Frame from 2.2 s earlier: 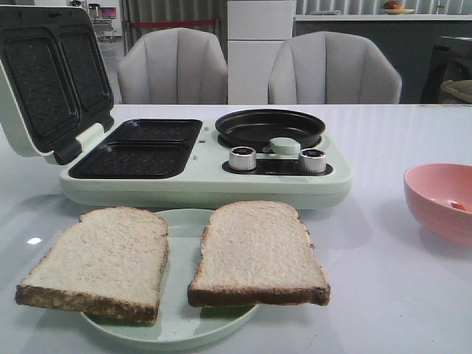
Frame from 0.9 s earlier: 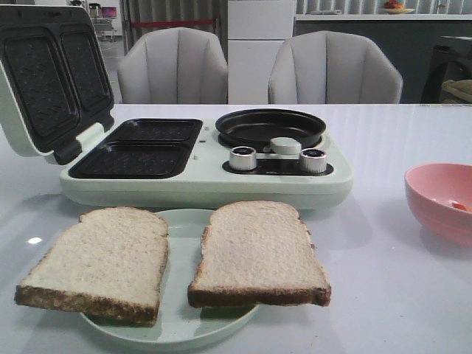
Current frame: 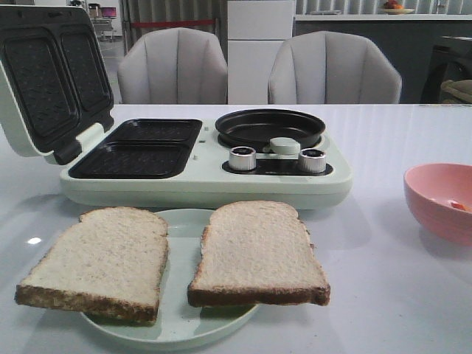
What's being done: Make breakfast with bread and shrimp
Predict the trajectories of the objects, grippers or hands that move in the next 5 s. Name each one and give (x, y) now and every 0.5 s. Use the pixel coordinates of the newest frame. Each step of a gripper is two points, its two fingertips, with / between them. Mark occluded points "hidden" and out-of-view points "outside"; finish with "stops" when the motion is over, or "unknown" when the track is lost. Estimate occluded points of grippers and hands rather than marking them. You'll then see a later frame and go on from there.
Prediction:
bread slice: (100, 264) (100, 264) (100, 264) (100, 264) (100, 264) (98, 225) (106, 145) (129, 126) (152, 107) (164, 101) (162, 114)
robot's left gripper: outside outside outside (31, 216)/(23, 297) (64, 239)/(55, 306) (58, 244)/(56, 267) (17, 63)/(23, 83) outside/(97, 11) (133, 43)/(137, 54) (132, 69)/(137, 81) (132, 62)/(142, 94)

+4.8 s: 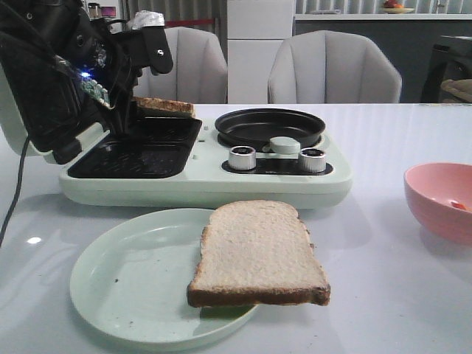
bread slice: (162, 108) (162, 122) stops
bread slice: (258, 254) (258, 254) (258, 254) (258, 254) (258, 254) (258, 254) (256, 255) (247, 256) (241, 171) (187, 110) (159, 120)
robot's left gripper: (130, 63)/(139, 91) (123, 55)/(134, 88) outside/(123, 32) outside/(14, 113) outside outside stops
robot's right gripper: outside outside outside outside outside (372, 204)/(430, 233) (278, 265)/(329, 288) (265, 256)/(291, 267) (262, 164)/(283, 175) (206, 86)/(225, 100) (154, 113)/(170, 124)

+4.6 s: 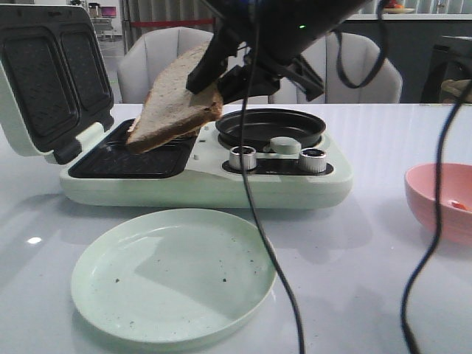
bread slice: (176, 101) (155, 124) (135, 147) stops
mint green sandwich maker lid: (53, 81) (53, 81) (53, 81) (53, 81) (53, 81) (53, 81) (53, 81) (53, 81) (53, 81) (56, 81) (90, 83)
robot's left gripper: outside outside outside outside outside outside outside outside outside outside (29, 7)/(34, 0)
robot's right gripper: (193, 90)/(211, 103) (148, 118)/(167, 132) (160, 128)/(197, 142) (249, 51)/(292, 54) (405, 51)/(459, 48) outside outside stops

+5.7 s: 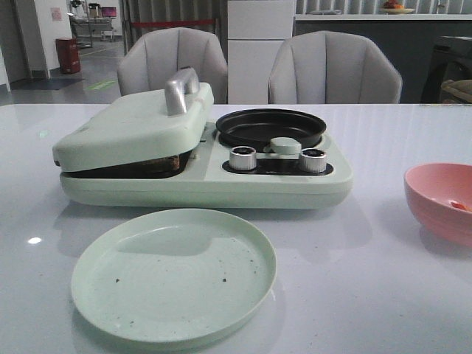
pink bowl: (451, 203) (451, 203) (451, 203) (451, 203) (451, 203) (452, 202) (452, 199) (433, 161) (363, 63) (296, 34) (288, 60)
shrimp: (462, 208) (462, 208) (462, 208) (462, 208) (462, 208) (462, 208) (463, 204) (441, 178) (364, 92) (292, 71) (283, 119)
shrimp: hidden hidden hidden hidden hidden hidden hidden (448, 174) (359, 82) (288, 62) (280, 93)
robot's right gripper: outside outside outside outside outside outside outside outside outside outside (294, 24)/(298, 9)

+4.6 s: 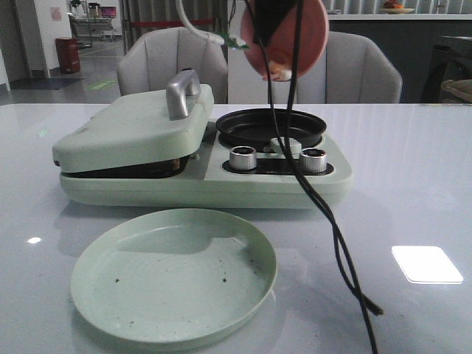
pink bowl: (285, 35) (289, 63) (301, 20) (298, 21) (371, 46) (429, 90) (446, 147) (463, 204) stops
shrimp: (279, 74) (284, 127) (280, 137) (279, 141) stops
shrimp: (277, 66) (281, 97) (290, 44) (283, 86) (274, 126) stops
robot's right gripper: outside (297, 12)/outside outside outside outside outside outside outside outside outside outside

